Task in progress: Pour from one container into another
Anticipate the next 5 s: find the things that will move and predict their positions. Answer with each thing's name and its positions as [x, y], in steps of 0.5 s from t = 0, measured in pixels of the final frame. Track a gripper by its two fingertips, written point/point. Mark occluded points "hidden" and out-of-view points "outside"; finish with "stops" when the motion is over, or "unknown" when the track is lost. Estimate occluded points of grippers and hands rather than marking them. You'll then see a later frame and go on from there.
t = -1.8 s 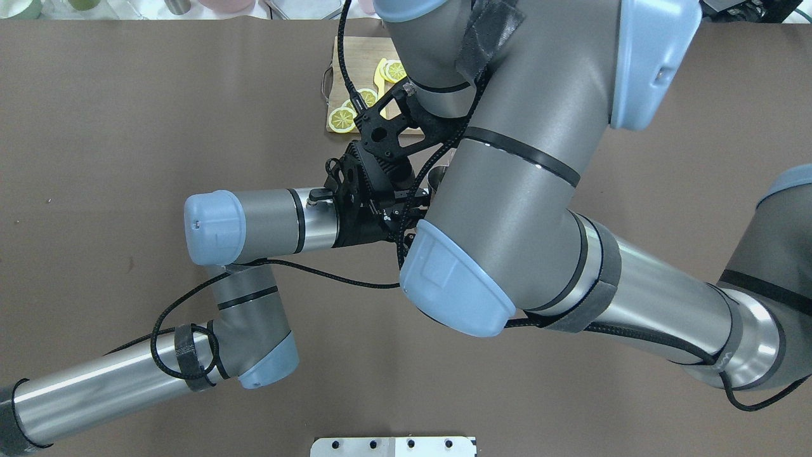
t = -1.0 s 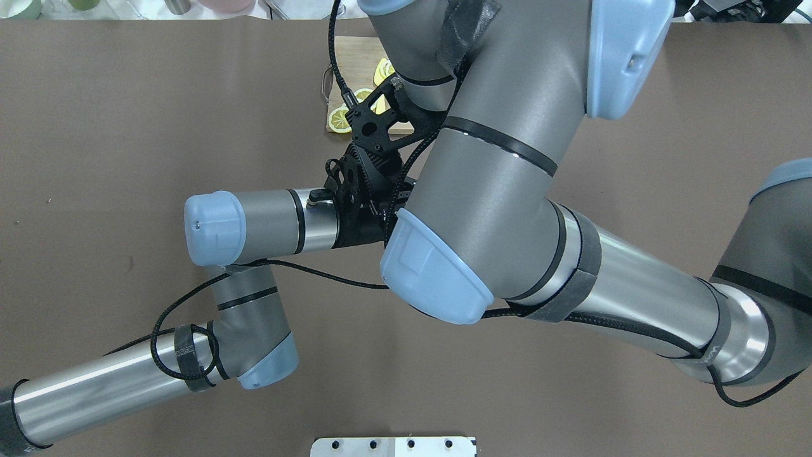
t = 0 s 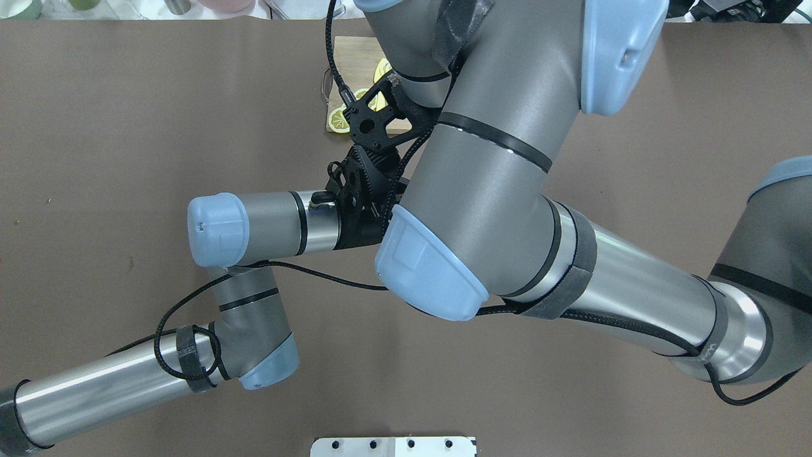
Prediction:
steel jigger: hidden hidden hidden hidden [438, 201] [435, 199] [425, 183] [382, 161] [336, 138] [290, 116] [256, 147]
small clear glass cup: hidden hidden hidden hidden [465, 136] [496, 120] [542, 107] [575, 90] [607, 73] [639, 56] [662, 48]
robot's left gripper: [452, 204]/[457, 215] [452, 205]/[457, 216] [453, 205]/[458, 216] [452, 205]/[458, 216] [450, 206]/[456, 218] [447, 205]/[452, 217] [437, 190]/[443, 201] [398, 170]/[404, 178] [346, 133]/[354, 141] [305, 113]/[314, 120] [272, 135]/[283, 141]
robot's right gripper: [485, 176]/[465, 149] [485, 174]/[465, 148] [481, 177]/[461, 150] [476, 181]/[456, 152] [490, 167]/[471, 137] [512, 153]/[494, 122] [550, 140]/[533, 108] [597, 119]/[582, 85] [618, 113]/[607, 80] [630, 88]/[622, 58] [651, 77]/[643, 49]

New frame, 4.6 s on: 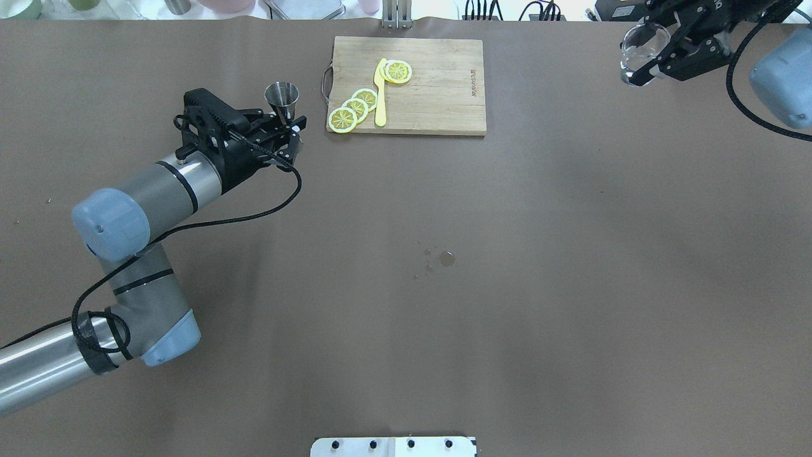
steel jigger: [284, 113] [252, 152] [221, 199] [198, 211] [184, 216] [168, 224] [156, 232] [155, 236] [157, 244] [159, 248] [162, 252]
small clear glass cup: [643, 53] [665, 48] [684, 55] [706, 89] [721, 111] [732, 128] [737, 135] [741, 133] [749, 126] [746, 115] [735, 119]
robot's left gripper: [300, 113]/[310, 120] [266, 141]/[278, 147] [236, 189]/[247, 193] [210, 201]/[221, 205] [189, 205]/[201, 208] [172, 218]/[184, 220] [163, 220]/[175, 222] [163, 226]/[175, 228] [166, 234]/[177, 236] [168, 237]/[179, 239] [171, 241]/[182, 243]
robot's right gripper: [632, 86]/[624, 56] [654, 76]/[646, 49] [672, 81]/[664, 55] [693, 113]/[684, 87] [713, 145]/[704, 119] [721, 155]/[712, 130] [724, 158]/[715, 134] [728, 155]/[720, 132] [738, 149]/[732, 126] [733, 133]/[729, 110] [720, 139]/[719, 114]

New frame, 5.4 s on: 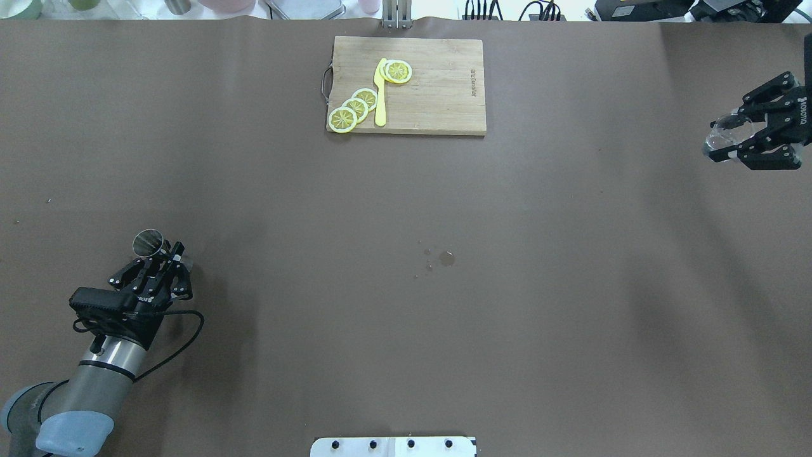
small clear glass cup: [727, 137] [713, 150] [699, 163] [692, 171] [679, 175] [668, 178] [656, 181] [646, 186] [636, 191] [628, 196] [627, 196]
robot's left gripper: [171, 242]/[183, 243] [167, 242]/[187, 244] [162, 242]/[189, 246] [148, 246]/[196, 253] [128, 259]/[177, 269] [121, 275]/[171, 286] [102, 266]/[154, 284] [112, 213]/[165, 236] [123, 150]/[178, 179] [73, 125]/[126, 159] [8, 137]/[62, 173]
robot's right gripper: [710, 158]/[712, 132] [686, 170]/[692, 144] [676, 179]/[684, 155] [672, 186]/[679, 164] [661, 187]/[668, 166] [652, 189]/[659, 169] [639, 192]/[646, 172] [627, 197]/[635, 178] [617, 201]/[625, 182] stops

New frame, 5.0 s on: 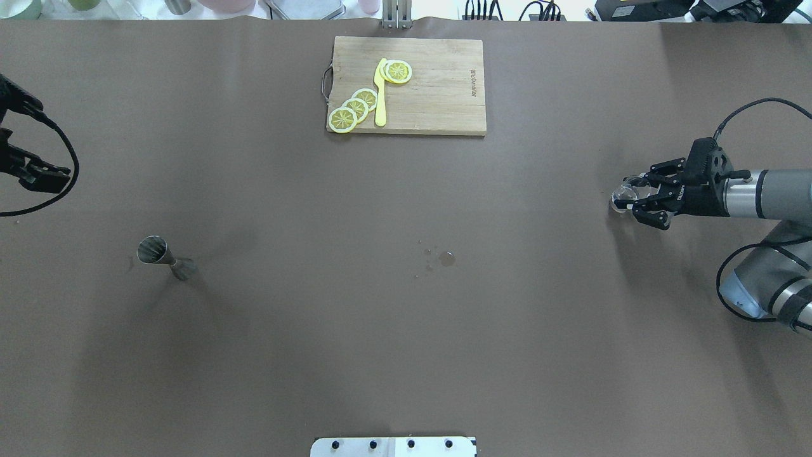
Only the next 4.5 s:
robot's left gripper: [11, 136]/[64, 172] outside/[17, 191] outside outside outside outside outside outside outside outside
robot's right gripper: [615, 203]/[623, 184] [614, 203]/[622, 183] [614, 204]/[623, 182] [614, 208]/[626, 178] [613, 205]/[628, 168] [649, 168]/[664, 129] [786, 135]/[806, 96] outside outside outside

